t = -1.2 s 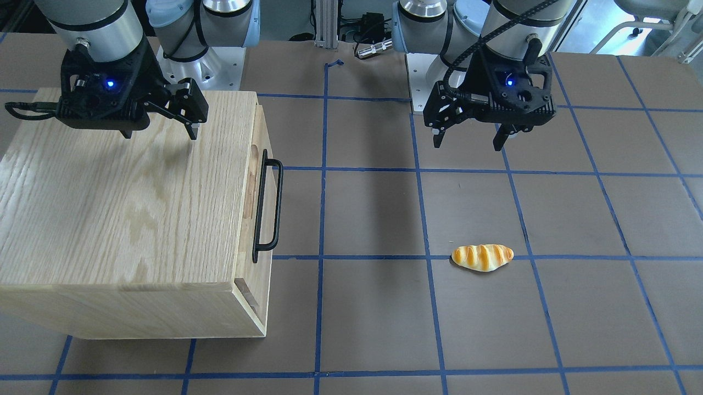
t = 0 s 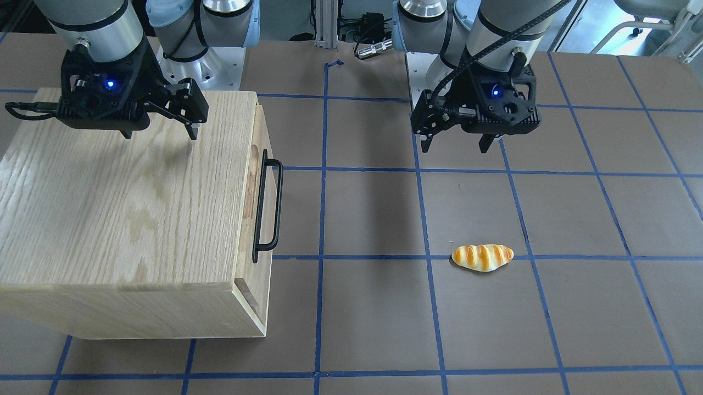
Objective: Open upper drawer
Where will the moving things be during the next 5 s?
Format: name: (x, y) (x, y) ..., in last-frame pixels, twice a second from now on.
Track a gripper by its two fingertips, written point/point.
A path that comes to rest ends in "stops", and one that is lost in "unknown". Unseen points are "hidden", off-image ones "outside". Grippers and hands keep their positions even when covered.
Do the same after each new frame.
wooden upper drawer with black handle: (187, 206) (187, 206) (187, 206) (188, 206) (192, 206) (246, 206) (286, 206) (322, 206) stops
robot's left gripper: (477, 150)/(424, 149) (408, 167)/(357, 161) (347, 196)/(297, 185) (322, 210)/(274, 198) (324, 218)/(278, 205) (372, 226)/(328, 217) (426, 213)/(384, 209) (461, 196)/(419, 195) (484, 139)/(434, 138) (499, 131)/(446, 132) (498, 148)/(444, 148)

